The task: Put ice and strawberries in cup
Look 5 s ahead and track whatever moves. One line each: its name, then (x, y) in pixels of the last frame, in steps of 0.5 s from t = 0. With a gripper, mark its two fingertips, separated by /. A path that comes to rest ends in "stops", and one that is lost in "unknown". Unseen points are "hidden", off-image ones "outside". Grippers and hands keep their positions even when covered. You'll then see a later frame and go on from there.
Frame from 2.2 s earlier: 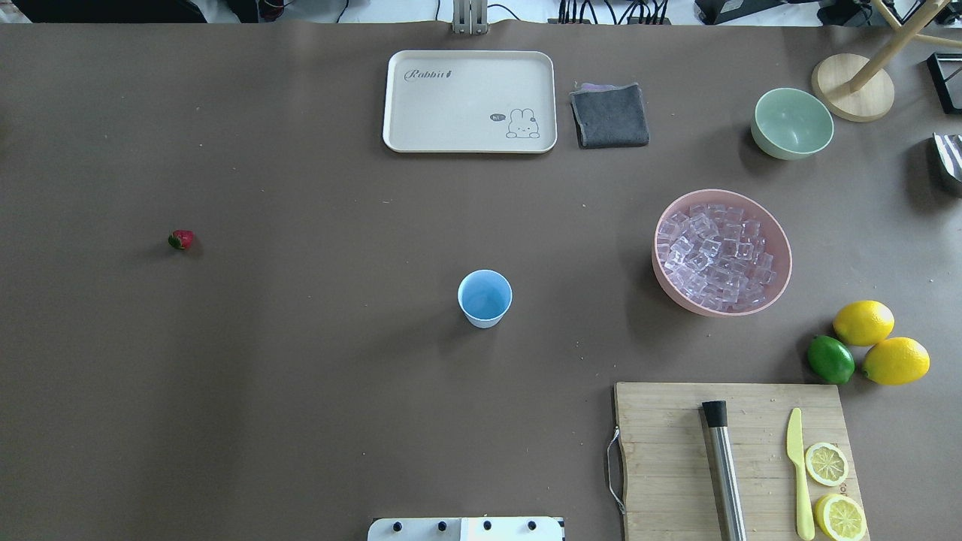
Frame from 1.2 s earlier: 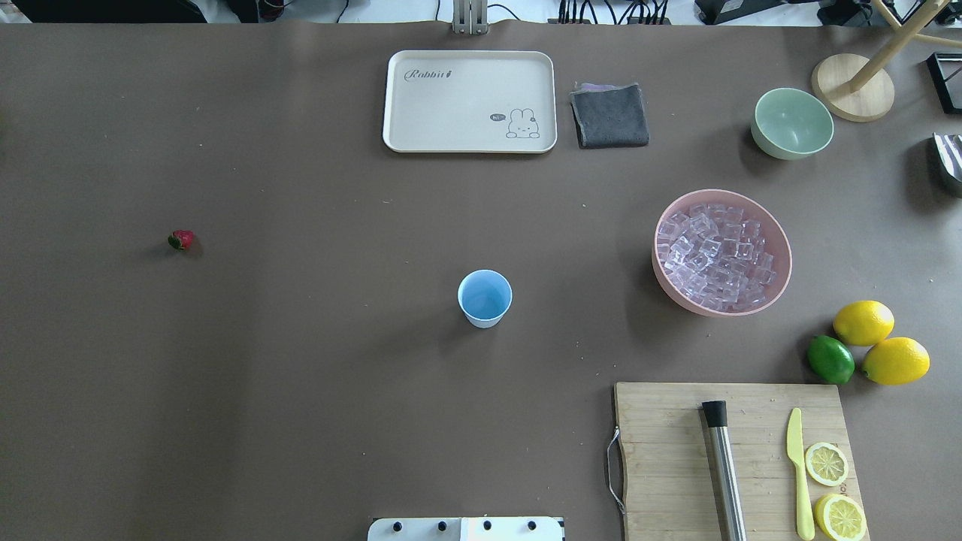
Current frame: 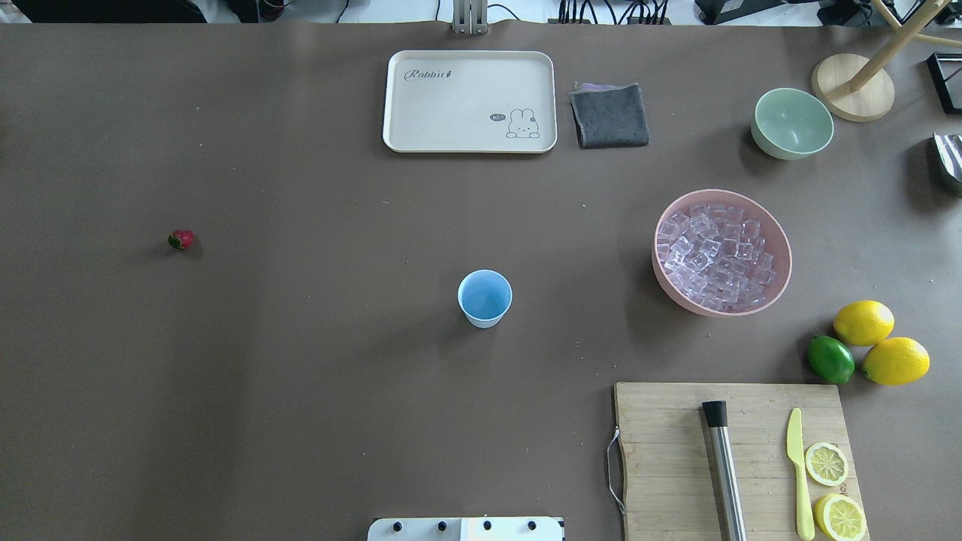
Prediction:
robot's right gripper: outside outside (923, 231)/outside (829, 232)/(885, 235) (749, 256)/(797, 260) (725, 268)/(768, 268) (725, 278)/(749, 278) (721, 282)/(749, 283) (718, 286)/(746, 288) stops

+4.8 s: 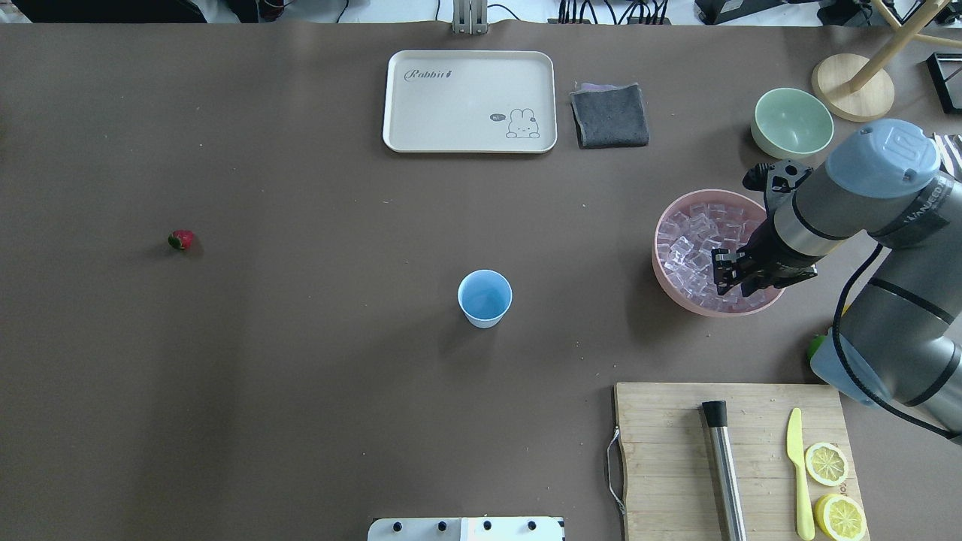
clear ice cube: (732, 292) (732, 293) (727, 293) (681, 282) (634, 270) (585, 261) (523, 274) (504, 280) (488, 291) (481, 299) (475, 305)
robot's right gripper: (719, 290)/(741, 291) (719, 291)/(741, 293) (719, 292)/(739, 294) (719, 290)/(733, 291) (683, 260)/(697, 262) (572, 258)/(586, 262) (514, 273)/(528, 276) (496, 278)/(510, 282) (478, 289)/(493, 293) (476, 274)/(510, 284) (565, 239)/(598, 246)

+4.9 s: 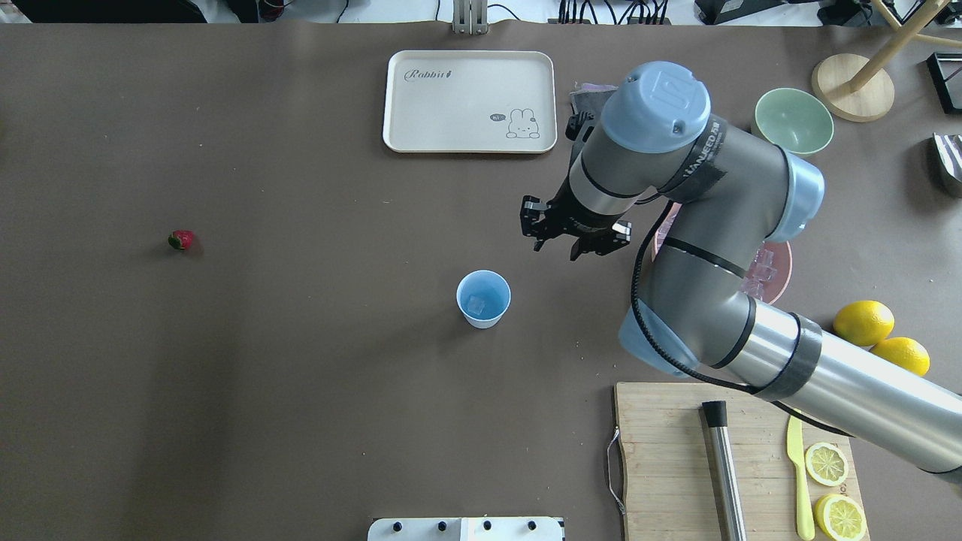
clear ice cube: hidden hidden (709, 248) (709, 248) (709, 248) (709, 248) (709, 248) (710, 249) (712, 250) (709, 245) (650, 257)
robot's right gripper: (538, 246)/(571, 254) (645, 230)/(679, 235) (697, 235)/(732, 240) (714, 227)/(753, 239) (709, 224)/(750, 242) (702, 231)/(739, 251) (696, 240)/(731, 258) (696, 243)/(727, 259) (696, 246)/(722, 259) (702, 240)/(717, 248) (639, 250)/(656, 257)

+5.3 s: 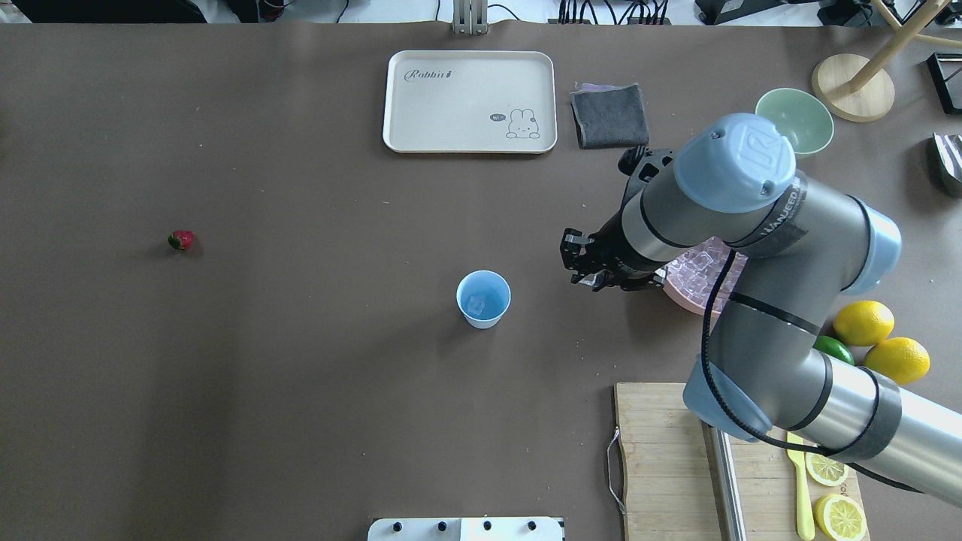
clear ice cube: (589, 280) (531, 304) (499, 309) (484, 305) stops
robot's right gripper: (577, 277)/(594, 284) (518, 305)/(535, 310) (489, 308)/(507, 312) (473, 301)/(492, 305) (459, 290)/(509, 303) (485, 257)/(544, 275) (566, 233)/(628, 235) (586, 218)/(645, 219) (614, 235)/(666, 230) (683, 268)/(722, 240) (712, 285)/(743, 254)

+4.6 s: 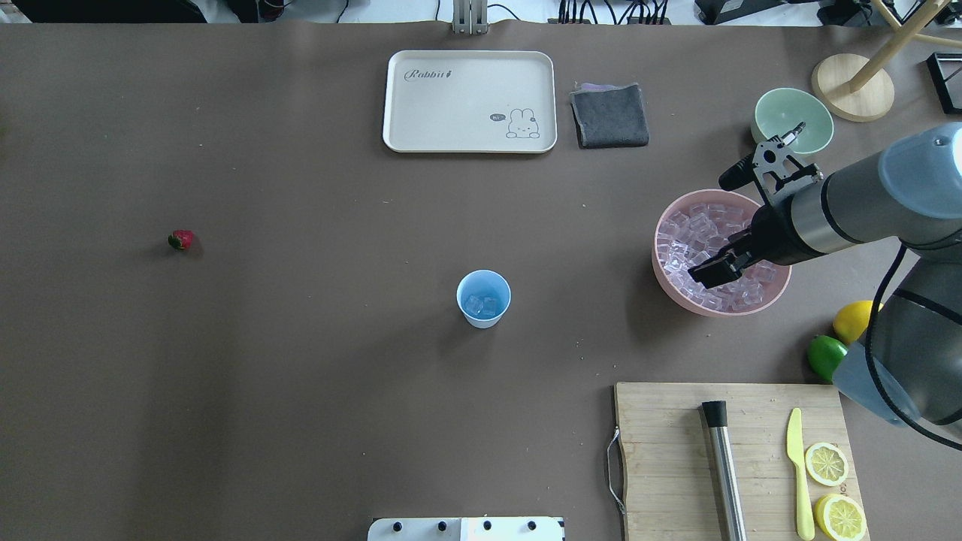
clear ice cube: (743, 302) (743, 302) (743, 302) (743, 302) (743, 302) (744, 303) (746, 305) (748, 306) (750, 302) (727, 287) (652, 271)
robot's right gripper: (692, 275)/(729, 245) (717, 286)/(746, 255) (724, 294)/(751, 265) (728, 298)/(752, 271) (732, 298)/(753, 276) (733, 297)/(751, 278) (736, 296)/(751, 280) (742, 299)/(756, 284) (747, 294)/(758, 281) (726, 277)/(739, 266) (640, 265)/(658, 261)

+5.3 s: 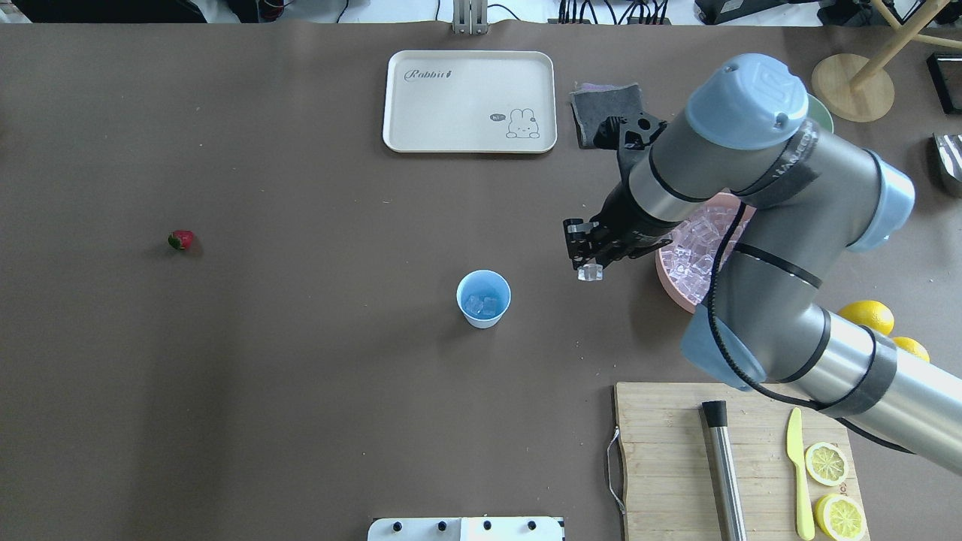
clear ice cube: (589, 272) (520, 292) (482, 299) (480, 293) (480, 294) stops
robot's left gripper: outside outside outside outside outside outside outside outside/(34, 198) (92, 218)/(148, 218) (142, 229)/(192, 231) (155, 228)/(200, 231)
robot's right gripper: (578, 265)/(598, 264) (506, 286)/(526, 289) (470, 288)/(490, 292) (469, 283)/(488, 286) (461, 274)/(504, 282) (496, 258)/(556, 263) (596, 232)/(656, 231) (710, 232)/(769, 222) (784, 233)/(841, 219) (810, 234)/(868, 219) (816, 234)/(874, 219)

